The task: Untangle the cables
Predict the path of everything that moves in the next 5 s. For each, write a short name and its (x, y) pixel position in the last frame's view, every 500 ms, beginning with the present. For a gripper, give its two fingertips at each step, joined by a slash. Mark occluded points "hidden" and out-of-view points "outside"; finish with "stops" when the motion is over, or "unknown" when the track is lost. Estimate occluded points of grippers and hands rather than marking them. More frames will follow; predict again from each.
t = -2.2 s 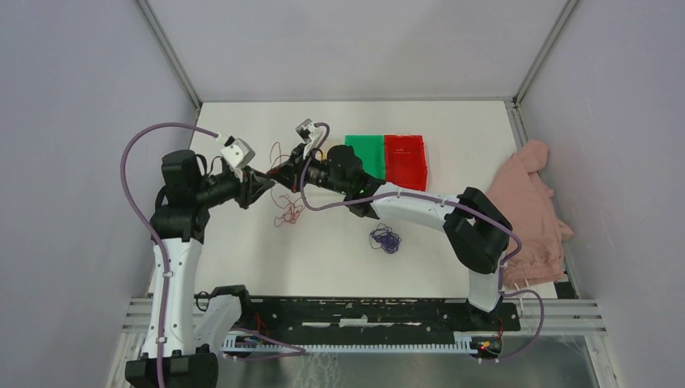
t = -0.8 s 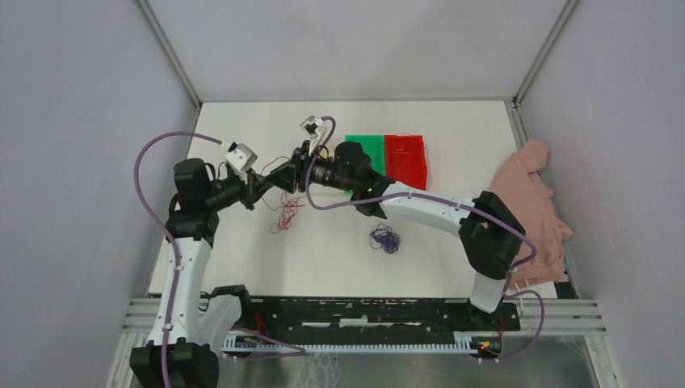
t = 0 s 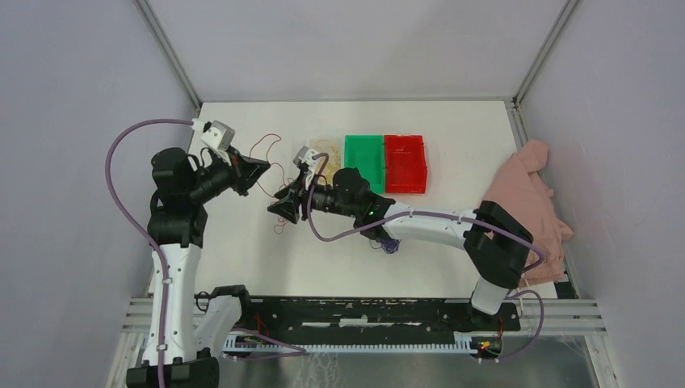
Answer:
long red cable: (272, 175) (270, 173) (270, 173) (270, 173) (264, 170) (264, 156) (261, 137) (237, 106) (246, 95) (253, 117) (263, 143)
short red cable: (280, 218) (277, 220) (279, 214) (284, 215) (267, 223) (268, 229) (283, 235) (292, 251) (302, 243) (305, 238) (306, 237)
robot's left gripper: (269, 163)/(269, 163) (267, 160)/(267, 160) (267, 160)/(267, 160) (267, 160)/(267, 160) (263, 145)/(263, 145) (254, 102)/(254, 102) (233, 49)/(233, 49) outside outside (226, 20)/(226, 20) (250, 52)/(250, 52)
robot's right gripper: (267, 208)/(274, 197) (266, 204)/(273, 193) (273, 206)/(284, 189) (249, 189)/(260, 171) (257, 203)/(261, 197) (273, 226)/(276, 223) (286, 237)/(289, 233) (301, 245)/(302, 244) (303, 247)/(316, 235) (287, 209)/(303, 187) (269, 138)/(290, 114)

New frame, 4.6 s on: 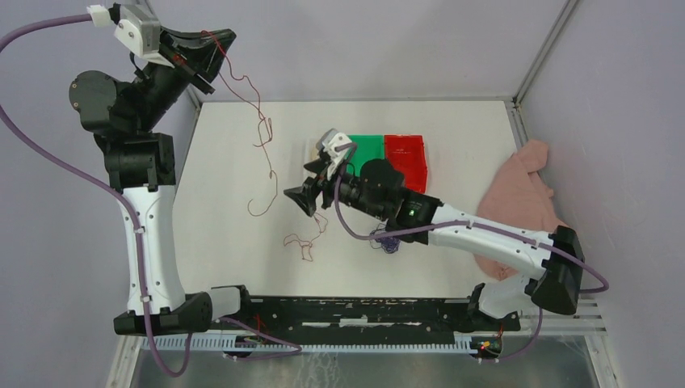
long red cable: (255, 123) (265, 149) (267, 141) (303, 112) (371, 92) (414, 90) (413, 114) (408, 132) (409, 146) (409, 156) (407, 160)
robot's left gripper: (233, 30)/(233, 30) (253, 55)/(253, 55) (258, 60)/(258, 60) (280, 52)/(280, 52) (386, 39)/(386, 39) (422, 37)/(422, 37) (429, 65)/(429, 65) (404, 104)/(404, 104) (395, 121)/(395, 121) (393, 144)/(393, 144) (383, 151)/(383, 151)
robot's right gripper: (285, 189)/(304, 166) (264, 148)/(280, 126) (260, 141)/(260, 141) (308, 100)/(308, 100) (378, 82)/(378, 82) (422, 79)/(422, 79) (428, 98)/(428, 98) (426, 139)/(431, 140) (435, 145)/(445, 147) (441, 140)/(447, 144) (409, 139)/(410, 140)

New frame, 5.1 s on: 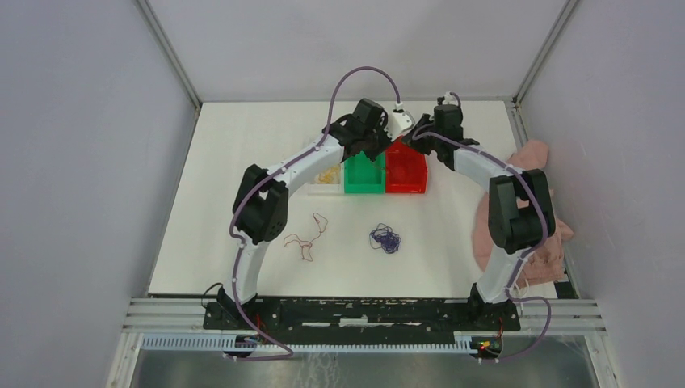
robot's left gripper: (384, 150)/(384, 150) (399, 136)/(400, 138) (405, 151)/(406, 153) (407, 145)/(408, 145) (410, 155)/(410, 156) (409, 145)/(417, 155) (394, 110)/(411, 131) (342, 107)/(362, 126) (256, 104)/(281, 117) (264, 118)/(287, 130) (263, 120)/(286, 134)
robot's right gripper: (403, 140)/(404, 141) (408, 149)/(409, 149) (429, 133)/(432, 135) (405, 155)/(408, 156) (398, 161)/(402, 161) (395, 162)/(398, 163) (391, 161)/(399, 161) (395, 160)/(396, 160) (400, 166)/(400, 166) (396, 142)/(408, 142) (411, 179)/(426, 179)

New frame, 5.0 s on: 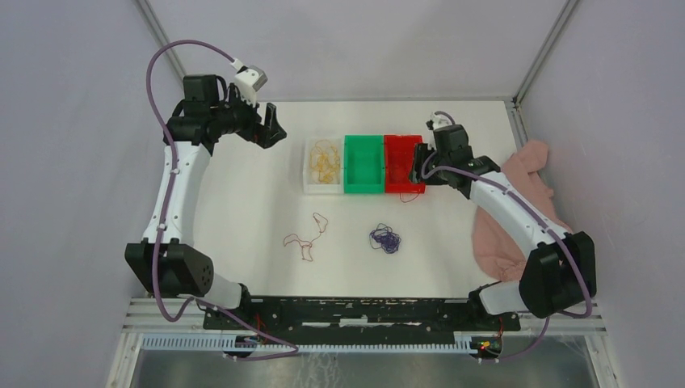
robot's right gripper: (410, 176)/(425, 176) (413, 198)/(425, 199) (411, 168)/(411, 168) (407, 164)/(407, 164) (396, 173)/(413, 169) (397, 149)/(410, 148) (399, 150)/(401, 151) (401, 165)/(403, 165) (400, 133)/(403, 134) (391, 166)/(391, 166) (404, 175)/(405, 175)

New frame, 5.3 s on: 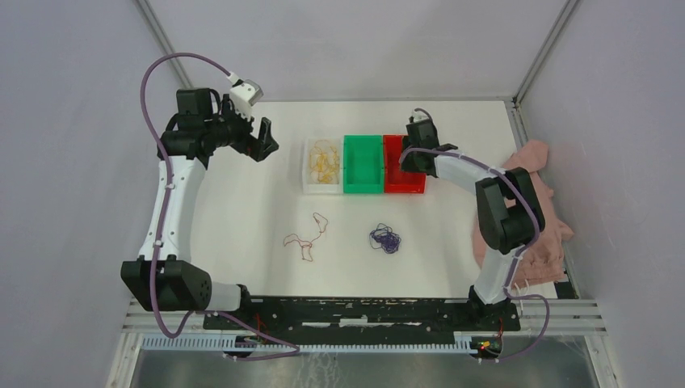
short red cable: (306, 237) (306, 237) (306, 237) (309, 238) (336, 178) (385, 147) (404, 148) (403, 163) (405, 166) (413, 165) (416, 165)
robot's left gripper: (254, 129)/(277, 145) (245, 139)/(269, 152) (225, 129)/(255, 141) (227, 143)/(257, 153) stops
robot's right gripper: (402, 166)/(410, 167) (346, 177)/(373, 166) (319, 211)/(344, 200) (321, 227)/(321, 227) (340, 160)/(340, 160) (400, 120)/(400, 120) (416, 123)/(416, 123) (409, 146)/(409, 146) (403, 161)/(403, 161) (405, 156)/(420, 155) (414, 140)/(414, 140)

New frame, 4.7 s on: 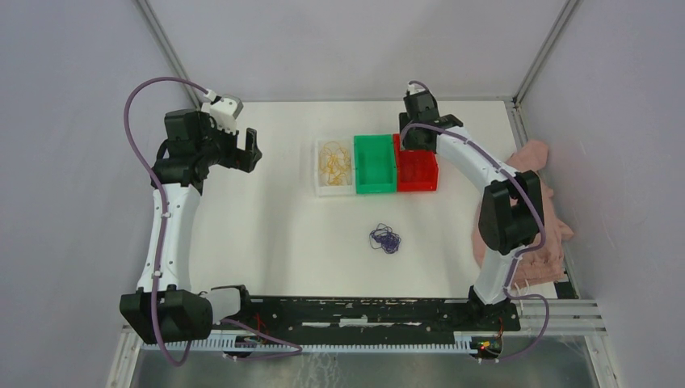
purple cable bundle: (385, 239) (385, 239) (385, 239) (385, 239) (385, 239) (385, 239) (384, 238) (379, 236) (367, 236) (364, 243) (361, 242)
robot's left gripper: (232, 143)/(260, 154) (232, 143)/(260, 154) (232, 144)/(260, 154) (233, 149)/(261, 161) (240, 157)/(266, 172) (264, 189)/(281, 209) (280, 200)/(292, 226) (277, 200)/(290, 225) (281, 205)/(293, 230) (294, 212)/(303, 239) (294, 212)/(302, 240)
robot's right gripper: (407, 145)/(421, 144) (411, 152)/(411, 152) (410, 169)/(410, 169) (404, 165)/(427, 166) (390, 243)/(405, 241) (369, 233)/(369, 233) (372, 238)/(390, 232) (388, 240)/(388, 240) (356, 227)/(356, 227) (339, 224)/(353, 217) (367, 250)/(371, 248)

